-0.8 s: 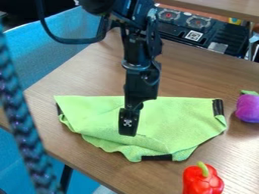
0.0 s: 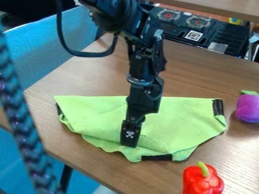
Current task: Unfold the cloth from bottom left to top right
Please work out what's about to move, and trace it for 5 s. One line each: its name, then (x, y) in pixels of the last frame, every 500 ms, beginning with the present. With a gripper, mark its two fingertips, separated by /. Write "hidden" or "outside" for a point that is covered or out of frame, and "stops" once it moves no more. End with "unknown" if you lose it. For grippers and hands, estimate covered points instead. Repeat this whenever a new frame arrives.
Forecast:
green cloth with black tape: (142, 123) (142, 123) (142, 124) (141, 124) (137, 119) (138, 111) (136, 107) (131, 104) (125, 101) (123, 100) (123, 105)
black robot gripper: (129, 146)/(137, 123) (130, 144)/(135, 130) (131, 142)/(133, 137) (128, 123)/(130, 119) (120, 92)/(122, 88) (118, 77)/(120, 74) (114, 66)/(116, 63) (109, 59)/(111, 57) (108, 50)/(110, 48) (110, 51)/(112, 47) (110, 64)/(111, 59)

